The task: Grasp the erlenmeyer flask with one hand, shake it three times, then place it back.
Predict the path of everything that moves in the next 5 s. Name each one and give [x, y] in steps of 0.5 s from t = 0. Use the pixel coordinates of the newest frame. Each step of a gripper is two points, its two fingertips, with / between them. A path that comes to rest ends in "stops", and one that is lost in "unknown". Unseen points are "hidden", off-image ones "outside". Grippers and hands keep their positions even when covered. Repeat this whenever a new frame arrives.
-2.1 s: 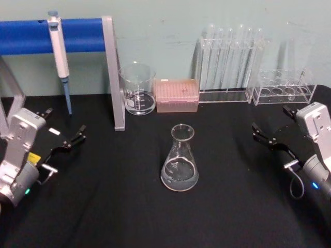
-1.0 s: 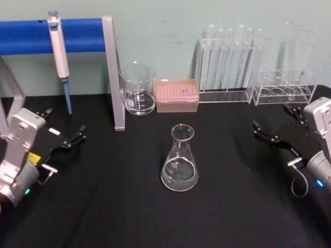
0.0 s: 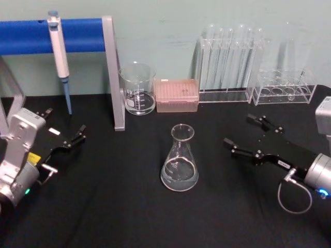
robot's right gripper: [228, 142]/[250, 119] [209, 151]/[227, 126] [195, 152]/[211, 128] [183, 153]/[197, 128] [177, 150]/[190, 126] [174, 150]/[187, 127] [172, 152]/[184, 128] [172, 152]/[185, 128] [172, 151]/[185, 128] [173, 150]/[184, 129] [175, 145]/[181, 134]

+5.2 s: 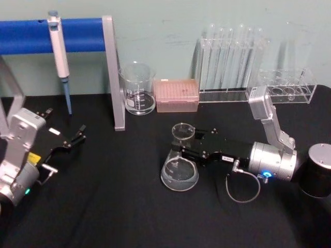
glass erlenmeyer flask: [180, 160] [181, 158] [188, 138] [199, 108] [201, 103] [202, 104] [202, 104] [162, 125] [173, 116] [203, 105] [242, 95]
robot's right gripper: [175, 144]/[181, 134] [175, 144]/[181, 134] [182, 125]/[189, 115] [198, 86]/[209, 79] [213, 75]/[226, 69] [219, 78]/[232, 73] [200, 85]/[213, 78] [155, 107]/[165, 96] [153, 107]/[163, 96] [203, 81]/[216, 74] [254, 73]/[269, 69]

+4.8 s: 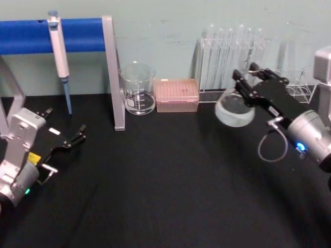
glass erlenmeyer flask: [238, 95] [249, 94] [201, 104] [171, 113] [193, 106] [228, 96] [253, 97] [233, 103] [195, 115] [181, 122] [182, 132]
robot's right gripper: [240, 74]/[254, 69] [249, 74]/[263, 69] [200, 83]/[212, 75] [163, 95]/[174, 85] [173, 89]/[184, 80] [229, 76]/[242, 70] [253, 77]/[268, 72] [232, 83]/[245, 77] [185, 98]/[196, 89] [176, 103]/[186, 94] [176, 115]/[185, 105]

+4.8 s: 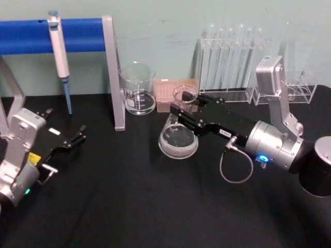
glass erlenmeyer flask: [180, 125] [185, 142] [186, 152] [185, 157] [183, 158] [182, 160] stops
robot's right gripper: [175, 107]/[185, 98] [179, 124]/[188, 115] [180, 135]/[189, 126] [178, 140]/[186, 130] [176, 142]/[184, 131] [175, 144]/[183, 133] [174, 145]/[182, 135] [174, 145]/[182, 135] [172, 149]/[184, 133] [170, 152]/[187, 130] [171, 152]/[189, 130]

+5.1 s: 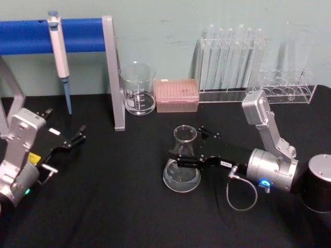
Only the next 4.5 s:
robot's right gripper: [173, 153]/[190, 131] [189, 165]/[205, 142] [210, 154]/[229, 134] [217, 115]/[242, 98] [234, 97]/[264, 85] [234, 123]/[263, 114] [232, 130]/[260, 122] stops

